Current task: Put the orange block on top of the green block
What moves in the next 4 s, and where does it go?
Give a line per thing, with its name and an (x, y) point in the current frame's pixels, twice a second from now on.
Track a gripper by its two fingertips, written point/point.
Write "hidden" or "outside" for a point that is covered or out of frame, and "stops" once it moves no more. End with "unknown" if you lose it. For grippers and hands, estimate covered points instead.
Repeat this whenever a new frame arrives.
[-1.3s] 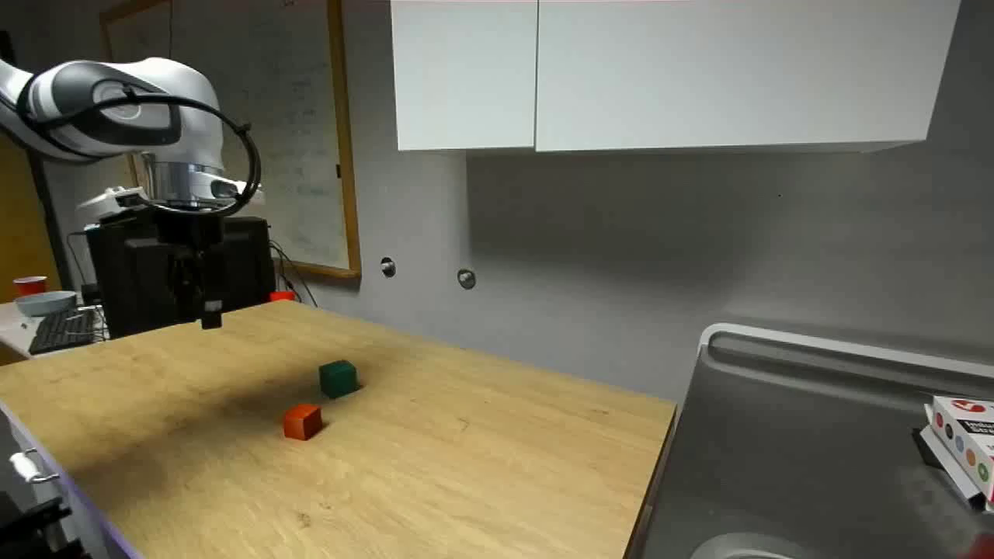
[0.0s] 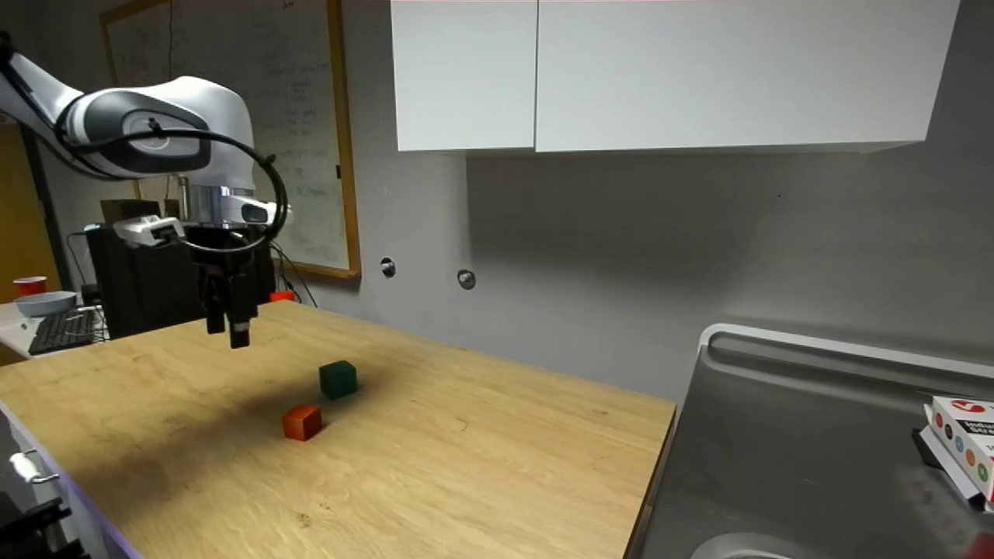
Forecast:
orange block: (303, 421) (303, 421) (303, 421) (306, 423) (311, 423) (324, 404) (331, 366) (332, 350) (331, 353)
gripper: (239, 345)/(216, 332) (283, 371)/(259, 352) (310, 399)/(287, 376) (320, 438)/(299, 410) (322, 441)/(312, 426) (337, 418)/(325, 406) (348, 372)/(334, 366) (347, 351)/(332, 347) (345, 363)/(329, 359)

